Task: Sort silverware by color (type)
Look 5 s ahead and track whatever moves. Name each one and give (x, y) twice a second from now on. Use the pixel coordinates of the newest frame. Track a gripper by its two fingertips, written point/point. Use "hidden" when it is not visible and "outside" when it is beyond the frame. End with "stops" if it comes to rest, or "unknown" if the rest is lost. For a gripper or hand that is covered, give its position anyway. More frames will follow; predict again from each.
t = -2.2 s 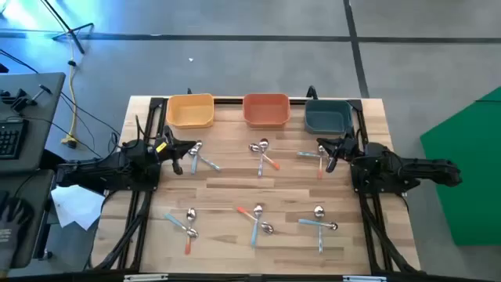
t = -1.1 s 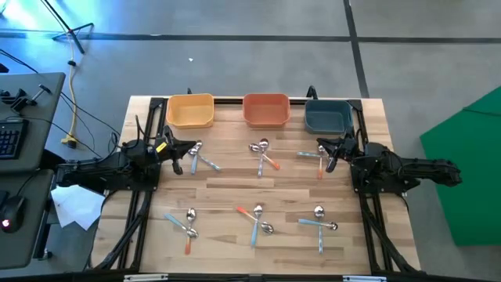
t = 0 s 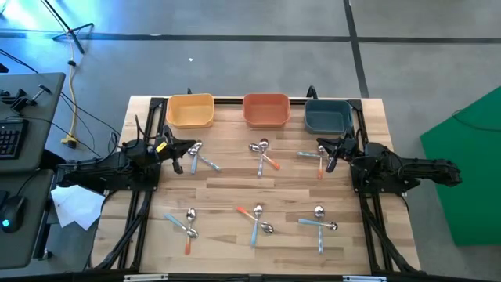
robot's right gripper: (317, 139)/(317, 139) (318, 138)/(318, 138) (328, 131)/(328, 131) (328, 127)/(328, 127) (325, 128)/(325, 128) (313, 137)/(313, 137) (305, 144)/(305, 142) (305, 155)/(308, 149) (306, 156)/(308, 147) (305, 158)/(306, 152) (305, 154)/(305, 154)

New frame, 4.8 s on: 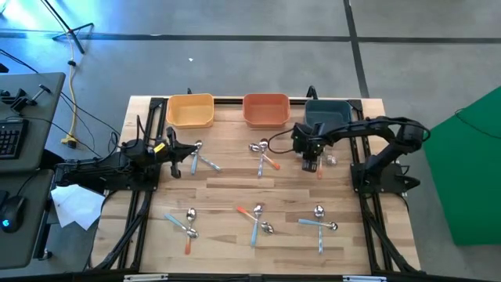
spoon with patterned light blue handle: (318, 157) (306, 143) (280, 121) (265, 110) (266, 112) (266, 115) stops
robot's left gripper: (197, 148)/(198, 148) (198, 149)/(198, 149) (198, 150)/(199, 150) (198, 150)/(199, 150) (198, 150)/(199, 150) (200, 152)/(200, 152) (201, 153)/(201, 153) (202, 156)/(202, 156) (208, 168)/(208, 168) (221, 176)/(221, 176) (240, 198)/(239, 200)
robot's right gripper: (306, 158)/(307, 157) (299, 146)/(299, 146) (263, 120)/(263, 119) (254, 106)/(254, 105) (259, 110)/(259, 109) (259, 111)/(261, 106) (251, 112)/(251, 112) (257, 141)/(257, 141) (265, 149)/(265, 149) (262, 145)/(262, 145) (263, 146)/(263, 146)

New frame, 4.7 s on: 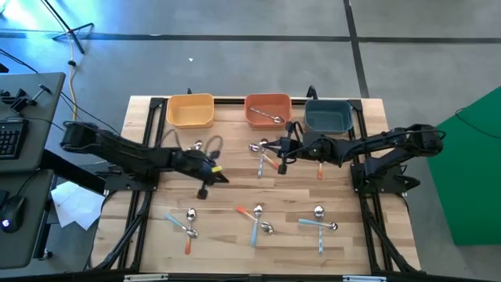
spoon with orange handle: (256, 220) (256, 220) (256, 220) (256, 220) hidden hidden hidden hidden hidden hidden (201, 110)
robot's left gripper: (230, 184)/(230, 184) (243, 199)/(240, 205) (247, 207)/(243, 215) (253, 212)/(250, 220) (251, 215)/(250, 216) (242, 206)/(242, 206) (216, 165)/(216, 165) (189, 115)/(189, 115) (186, 105)/(186, 105) (192, 108)/(192, 108) (193, 109)/(193, 111)
robot's right gripper: (262, 145)/(262, 145) (263, 146)/(263, 146) (263, 146)/(263, 146) (263, 146)/(263, 146) (263, 147)/(263, 147) (263, 147)/(263, 147) (263, 146)/(263, 146) (263, 142)/(263, 142) (265, 136)/(265, 136) stops

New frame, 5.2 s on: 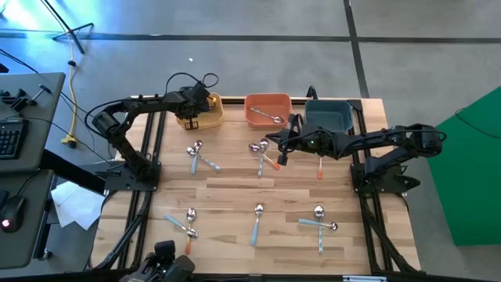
robot's left gripper: (190, 106)/(191, 110) (190, 103)/(190, 106) (194, 131)/(194, 131) (187, 125)/(187, 125) (187, 122)/(187, 122) (202, 126)/(202, 126) (222, 146)/(222, 146) (223, 155)/(223, 155) stops
robot's right gripper: (266, 136)/(266, 136) (266, 136)/(266, 136) (266, 136)/(266, 136) (266, 136)/(266, 136) (267, 137)/(267, 137) (268, 139)/(268, 139) (271, 148)/(271, 148) (293, 192)/(293, 184) (304, 224)/(306, 214) stops

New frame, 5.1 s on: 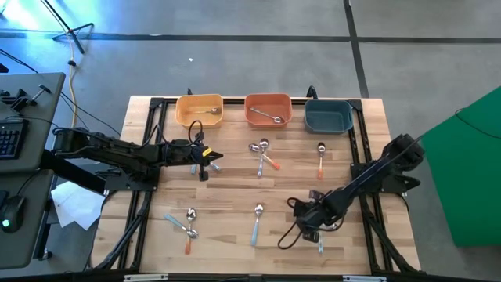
spoon with light blue handle: (318, 224) (318, 224) (314, 199) (313, 141) (321, 119) (324, 116) (326, 117) (324, 118) stops
robot's left gripper: (223, 156)/(223, 156) (223, 156)/(223, 156) (223, 157)/(223, 157) (223, 157)/(223, 157) (223, 156)/(223, 156) (222, 156)/(222, 156) (222, 155)/(222, 155) (222, 157)/(222, 157) (221, 158)/(221, 158) (212, 175)/(212, 175) (199, 189)/(199, 189)
robot's right gripper: (305, 223)/(306, 217) (305, 221)/(305, 218) (298, 203)/(298, 200) (300, 140)/(300, 138) (311, 115)/(311, 113) (314, 114)/(315, 112) (319, 113)/(320, 112) (317, 114)/(318, 111) (316, 113)/(318, 108) (303, 106)/(304, 106) (281, 122)/(281, 122)

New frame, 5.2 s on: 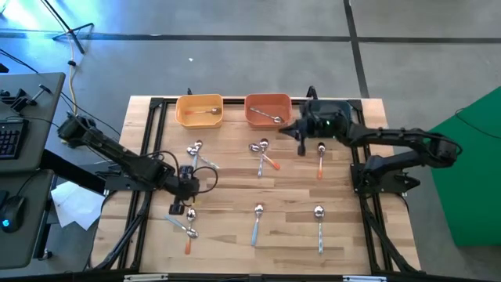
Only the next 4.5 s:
spoon with light blue handle: (181, 226) (181, 226) (181, 226) (181, 226) (180, 230) (180, 230) (180, 229) (180, 226) (187, 218) (210, 184)
robot's left gripper: (194, 196)/(194, 197) (182, 208)/(180, 215) (175, 214)/(173, 223) (172, 222)/(171, 225) (174, 228)/(174, 228) (181, 228)/(180, 236) (181, 229)/(180, 235) (179, 232)/(179, 232) (188, 222)/(188, 222) (223, 188)/(223, 188)
robot's right gripper: (278, 131)/(278, 131) (278, 141)/(278, 141) (278, 141)/(278, 141) (278, 141)/(278, 141) (278, 141)/(278, 141) (278, 141)/(278, 141) (279, 139)/(279, 139) (279, 140)/(279, 140) (279, 140)/(279, 140) (283, 141)/(283, 141)

